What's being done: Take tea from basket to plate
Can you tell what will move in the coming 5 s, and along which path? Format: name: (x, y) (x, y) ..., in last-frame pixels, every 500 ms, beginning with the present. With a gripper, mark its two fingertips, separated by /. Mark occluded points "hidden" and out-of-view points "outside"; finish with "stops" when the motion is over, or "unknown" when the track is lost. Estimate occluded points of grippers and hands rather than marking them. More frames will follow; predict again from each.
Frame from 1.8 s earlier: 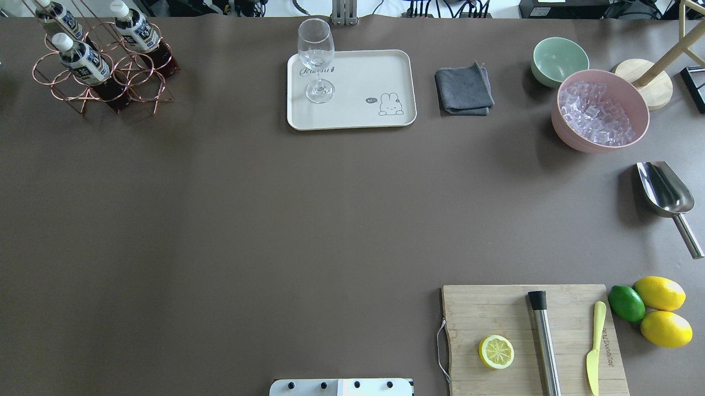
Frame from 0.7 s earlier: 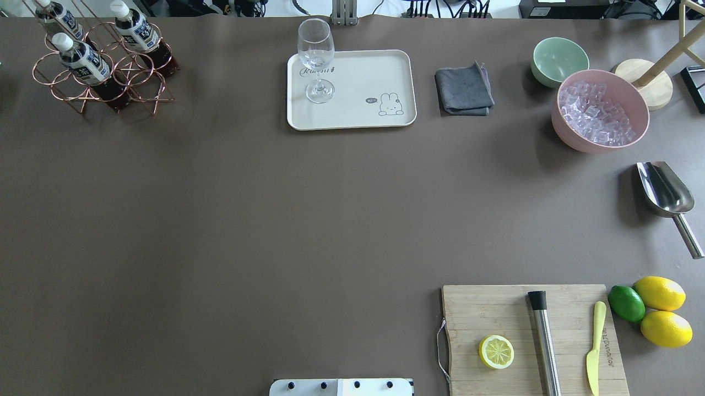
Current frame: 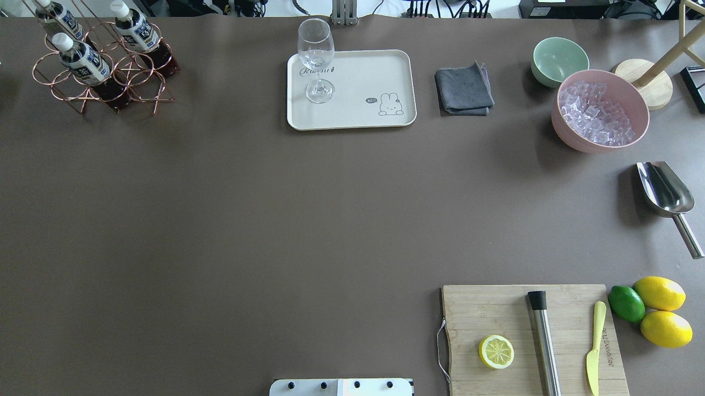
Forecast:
copper wire basket: (102, 68) (102, 68) (102, 68) (102, 68) (102, 68) (102, 68) (102, 68) (102, 68) (102, 68) (90, 62) (81, 68)
tea bottle with white cap: (93, 73) (93, 73) (93, 73) (93, 73) (93, 73) (93, 73) (93, 73) (93, 73) (93, 73) (79, 67) (71, 72)
tea bottle with white cap: (66, 32) (66, 32) (66, 32) (66, 32) (66, 32) (66, 32) (66, 32) (66, 32) (66, 32) (56, 24) (42, 31)
robot's left gripper: outside outside outside outside/(13, 18) outside outside outside outside outside outside outside

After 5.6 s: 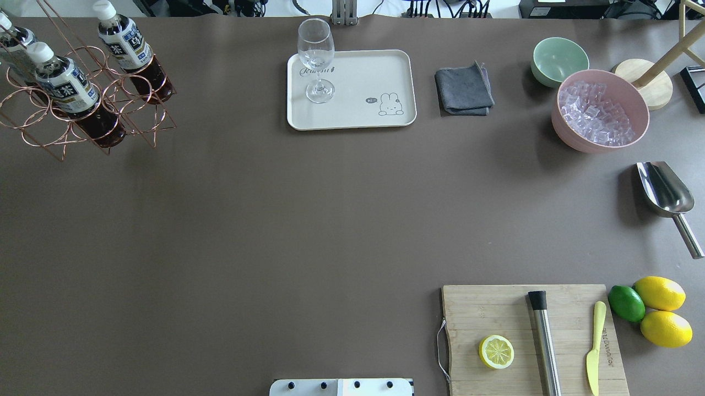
copper wire basket: (83, 95) (130, 125) (177, 153) (216, 168) (260, 188) (305, 209) (338, 226) (342, 235) (345, 239) stops
tea bottle with white cap: (134, 54) (180, 85) (225, 116) (269, 138) (310, 156) (351, 174) (381, 190) (386, 198) (389, 201) stops
tea bottle with white cap: (78, 96) (128, 130) (176, 162) (215, 180) (259, 202) (304, 224) (337, 241) (342, 247) (346, 252) (351, 254) (352, 255)
tea bottle with white cap: (29, 59) (77, 95) (126, 128) (173, 138) (214, 162) (256, 187) (286, 206) (289, 214) (292, 219) stops
robot's left gripper: outside (37, 26)/(37, 39) (113, 70)/(113, 83) (178, 90)/(177, 104) (228, 112)/(227, 126) (274, 148)/(275, 162) (318, 169)/(320, 183) (335, 177)/(338, 192) (338, 184)/(341, 198) stops

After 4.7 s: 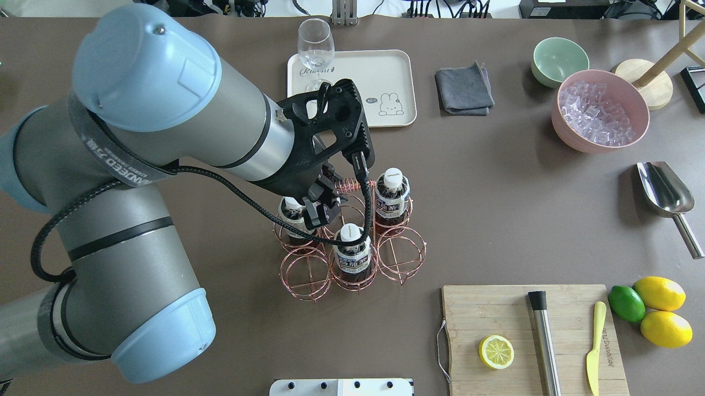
robot's right gripper: outside (648, 134)/(696, 154) (509, 132)/(557, 157) (416, 150)/(463, 174) (395, 167)/(438, 188) (377, 170)/(419, 190) (373, 176)/(411, 193) (377, 181)/(408, 195) (383, 188)/(400, 195) (384, 191)/(402, 199) (386, 182)/(405, 191)

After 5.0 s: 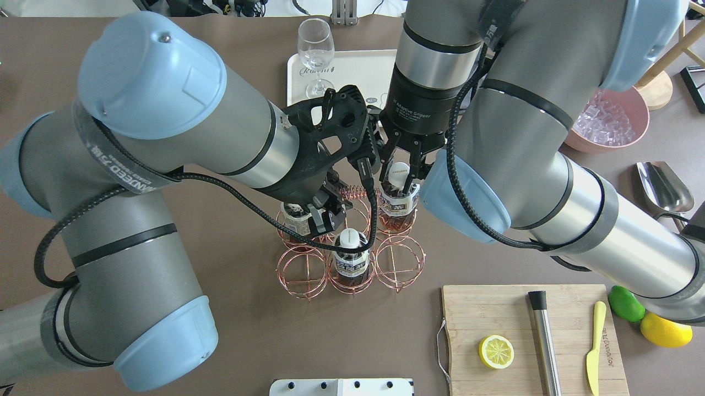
copper wire basket: (349, 243) (351, 241) (352, 237) (342, 220) (333, 203) (292, 171) (235, 132) (196, 97) (142, 72) (108, 60) (87, 45)
tea bottle with white cap: (399, 197) (402, 167) (404, 138) (400, 109) (396, 80) (392, 70) (390, 68) (388, 61) stops
tea bottle with white cap: (350, 257) (353, 255) (355, 251) (345, 235) (336, 219) (294, 186) (235, 145) (190, 106) (135, 77) (99, 61) (78, 47)
tea bottle with white cap: (297, 222) (297, 223) (297, 223) (288, 210) (279, 197) (236, 164) (175, 121) (134, 79) (85, 46) (56, 28) (43, 15)
robot's left gripper: (344, 195)/(347, 209) (345, 195)/(348, 209) (345, 195)/(348, 209) (342, 188)/(345, 202) (314, 157)/(318, 172) (251, 103)/(256, 118) (164, 46)/(169, 60) (109, 4)/(113, 18) outside outside outside
robot's right gripper: (386, 181)/(406, 191) (383, 160)/(403, 171) (392, 104)/(412, 114) (373, 49)/(389, 57) (386, 48)/(400, 55) (390, 48)/(404, 54) (382, 51)/(396, 57) (363, 38)/(403, 55) (348, 49)/(392, 66) (398, 84)/(444, 98) (509, 141)/(559, 140)

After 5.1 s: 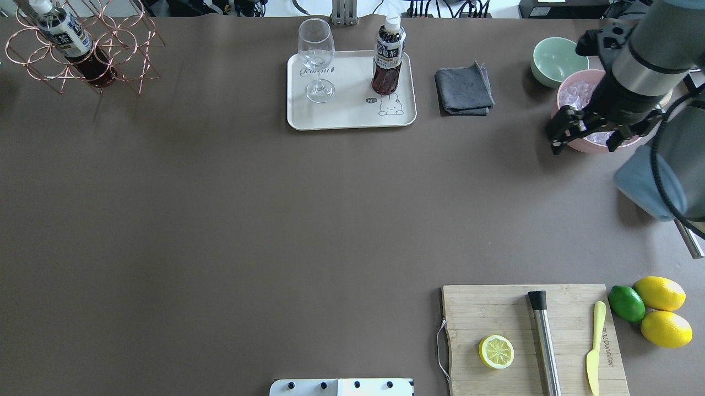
copper wire basket: (81, 41) (86, 48) (93, 56) (100, 65) (103, 71) stops
tea bottle with white cap: (73, 43) (75, 50) (81, 58) (89, 66) (92, 71) stops
tea bottle with white cap: (41, 12) (44, 18) (51, 25) (59, 31) (62, 37) stops
robot's left gripper: outside outside outside outside outside outside outside/(3, 18) outside outside outside outside
robot's right gripper: (551, 152)/(601, 148) outside outside outside outside outside outside outside outside outside outside

